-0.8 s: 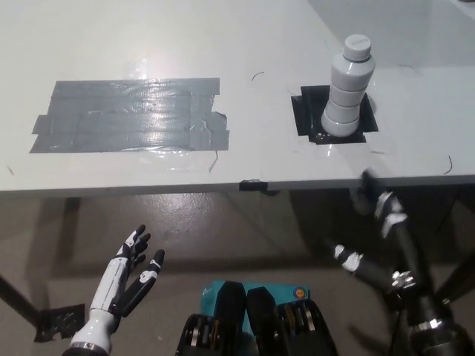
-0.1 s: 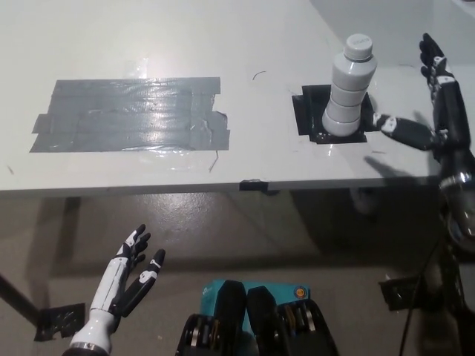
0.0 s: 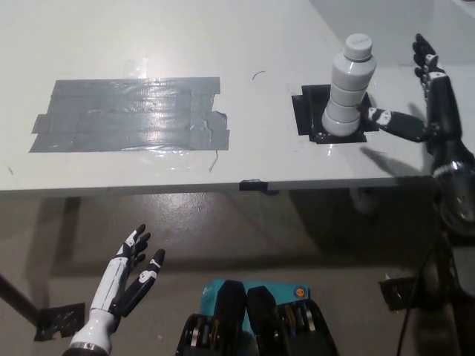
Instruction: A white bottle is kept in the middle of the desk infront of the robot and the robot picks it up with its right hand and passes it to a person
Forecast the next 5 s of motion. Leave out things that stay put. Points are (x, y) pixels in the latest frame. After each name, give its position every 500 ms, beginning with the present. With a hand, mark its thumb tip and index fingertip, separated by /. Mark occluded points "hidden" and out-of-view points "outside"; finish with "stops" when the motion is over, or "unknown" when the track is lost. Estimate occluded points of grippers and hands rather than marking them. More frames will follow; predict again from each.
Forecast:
white plastic bottle: (349, 86) (344, 85) (343, 80) (352, 61) (349, 39) (299, 21) (237, 26) (228, 34) (225, 32) hidden hidden
left robot hand: (162, 250)/(144, 225) (162, 250)/(144, 225) (163, 250)/(145, 224) (164, 247)/(145, 221) (164, 244)/(145, 217) (165, 243)/(146, 214) stops
right robot hand: (359, 108)/(418, 35) (335, 114)/(386, 54) (319, 111)/(361, 72) (331, 85)/(367, 75) (327, 66)/(365, 55) (279, 53)/(320, 32) (224, 63)/(260, 34) (217, 77)/(250, 45) (218, 76)/(249, 29) (245, 83)/(276, 14) (299, 152)/(336, 73)

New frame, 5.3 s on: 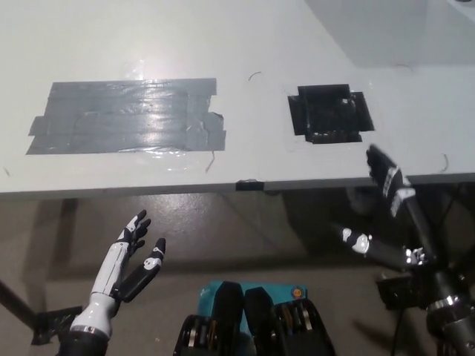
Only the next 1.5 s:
right robot hand: (333, 226)/(372, 146) (327, 244)/(356, 183) (324, 247)/(353, 188) (321, 249)/(352, 190)

